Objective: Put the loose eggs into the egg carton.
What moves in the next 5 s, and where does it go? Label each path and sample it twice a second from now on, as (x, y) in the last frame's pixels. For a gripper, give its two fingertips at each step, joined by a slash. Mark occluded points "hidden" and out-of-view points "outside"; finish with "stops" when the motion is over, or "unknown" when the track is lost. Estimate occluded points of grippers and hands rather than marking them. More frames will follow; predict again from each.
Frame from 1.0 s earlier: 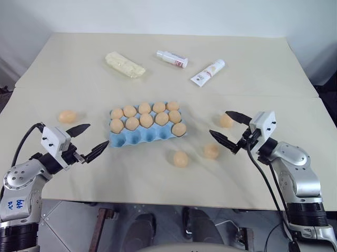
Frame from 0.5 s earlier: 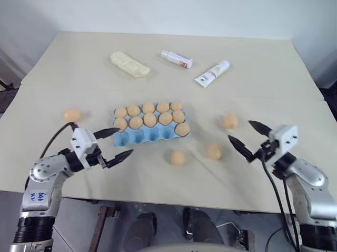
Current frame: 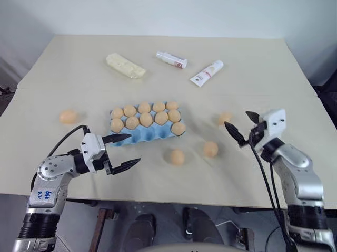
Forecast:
brown egg: (225, 120) (229, 118) (181, 114) (160, 131) (165, 131) stops
brown egg: (211, 149) (211, 150) (207, 150) (206, 150) (212, 152) (210, 150) (212, 150) (203, 145) (182, 140) (160, 136) (147, 133)
left gripper: (132, 135)/(141, 159) (127, 138)/(138, 160) (89, 139)/(107, 155) (86, 143)/(105, 158) (111, 140)/(125, 159) (131, 138)/(140, 161) (124, 142)/(134, 163) (106, 139)/(121, 157) (107, 140)/(121, 159) stops
right gripper: (245, 111)/(224, 122) (238, 115)/(220, 120) (186, 110)/(173, 119) (166, 115)/(154, 133) (229, 128)/(213, 146) (244, 141)/(228, 159) (212, 140)/(202, 157) (204, 137)/(197, 150) (210, 135)/(201, 151) (217, 132)/(206, 152) (227, 135)/(215, 155)

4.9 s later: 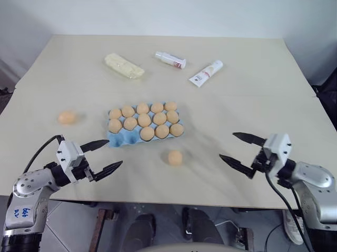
brown egg: (175, 158) (177, 158) (178, 157) (155, 138) (132, 132) (129, 136) (128, 137) (131, 136) stops
brown egg: (67, 118) (69, 117) (70, 115) (67, 117) (63, 119) (64, 118) (63, 119) (65, 117) (67, 116) (73, 115) (100, 125)
left gripper: (110, 141)/(123, 161) (105, 144)/(119, 163) (100, 147)/(115, 166) (90, 147)/(108, 164) (83, 149)/(102, 161) (82, 145)/(102, 158) (76, 134)/(96, 144) (62, 119)/(84, 123) (56, 112)/(77, 112) (64, 112)/(82, 114) (95, 118)/(108, 128)
right gripper: (232, 133)/(219, 154) (207, 139)/(198, 158) (183, 146)/(177, 161) (149, 129)/(144, 144) (126, 118)/(119, 139) (168, 129)/(161, 153) (204, 135)/(196, 159) (202, 128)/(193, 153) (199, 125)/(189, 150) (197, 129)/(187, 153) (197, 132)/(187, 155)

